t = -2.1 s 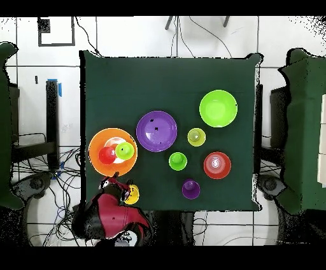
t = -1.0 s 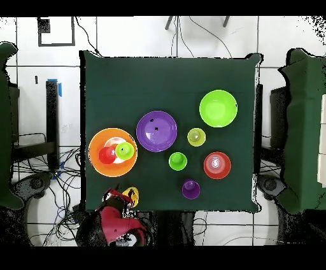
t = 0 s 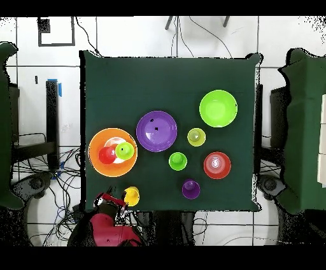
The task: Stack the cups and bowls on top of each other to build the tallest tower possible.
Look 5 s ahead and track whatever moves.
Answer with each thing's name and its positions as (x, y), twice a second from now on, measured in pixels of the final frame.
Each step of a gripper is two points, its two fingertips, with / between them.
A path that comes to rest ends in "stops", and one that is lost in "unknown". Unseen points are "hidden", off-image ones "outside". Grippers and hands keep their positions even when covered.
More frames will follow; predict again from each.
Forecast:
yellow cup: (130, 196) (130, 196) (130, 196) (131, 196) (133, 197) (133, 198) (134, 199) (135, 203) (134, 201) (131, 198) (127, 196)
gripper: (114, 187)/(123, 191) (115, 188)/(124, 192) (119, 193)/(128, 197) (122, 196)/(131, 200) (124, 197)/(133, 201) (123, 200)/(132, 204) (122, 200)/(130, 204) (127, 200)/(127, 200) (127, 198)/(127, 198) (123, 194)/(123, 194) (119, 194)/(119, 194)

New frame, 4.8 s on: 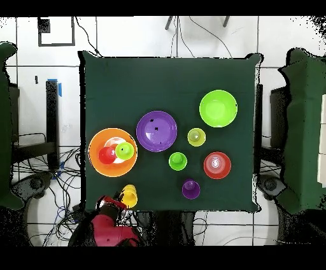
yellow cup: (128, 196) (124, 196) (119, 192) (114, 177) (111, 166) (108, 160) (106, 153) (106, 147) (109, 142) (115, 133) (117, 126)
gripper: (120, 193)/(120, 193) (116, 196)/(116, 196) (111, 187)/(111, 187) (105, 172)/(105, 172) (100, 160)/(100, 160) (97, 154)/(97, 154) (95, 148)/(95, 148) (94, 141)/(94, 141) (97, 135)/(97, 135) (105, 127)/(105, 127) (107, 119)/(107, 119)

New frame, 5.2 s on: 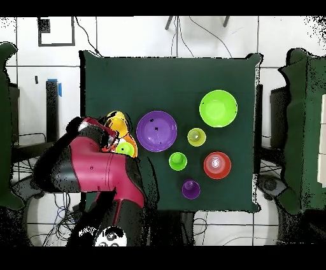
yellow cup: (116, 125) (117, 125) (119, 127) (121, 128) (122, 129) (120, 129) (116, 130) stops
gripper: (107, 117)/(107, 117) (108, 117)/(108, 117) (110, 119)/(110, 119) (112, 120)/(112, 120) (112, 122)/(112, 122) (111, 122)/(111, 122) (107, 124)/(107, 124) (108, 127)/(108, 127) stops

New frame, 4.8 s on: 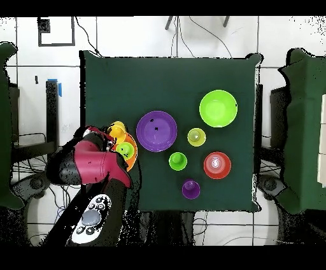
yellow cup: (117, 133) (116, 132) (113, 133) (112, 133) (111, 133) (109, 134) (108, 137) (110, 138) (112, 141) (113, 143) (116, 144)
gripper: (108, 127)/(108, 127) (107, 127)/(107, 127) (103, 127)/(103, 127) (103, 127)/(103, 127) (102, 127)/(102, 127) (100, 128)/(100, 128) (98, 131)/(98, 131) (101, 133)/(101, 133) (103, 135)/(103, 135) (104, 137)/(104, 137) (107, 140)/(107, 140)

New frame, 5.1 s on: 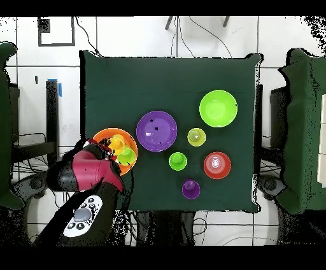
gripper: (107, 140)/(107, 140) (107, 141)/(107, 141) (107, 141)/(107, 141) (106, 140)/(106, 140) (105, 139)/(105, 139) (105, 139)/(105, 139) (101, 137)/(109, 141) (100, 137)/(109, 142) (99, 137)/(108, 142) (93, 135)/(103, 140) (92, 134)/(102, 140)

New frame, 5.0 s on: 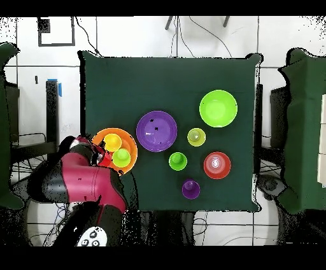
gripper: (93, 134)/(103, 141) (105, 138)/(114, 145) (113, 139)/(123, 145) (132, 129)/(141, 137) (149, 120)/(157, 128) (146, 114)/(155, 122) (144, 106)/(154, 113) (149, 98)/(158, 104) (151, 92)/(160, 98) (145, 89)/(154, 95) (137, 89)/(147, 94)

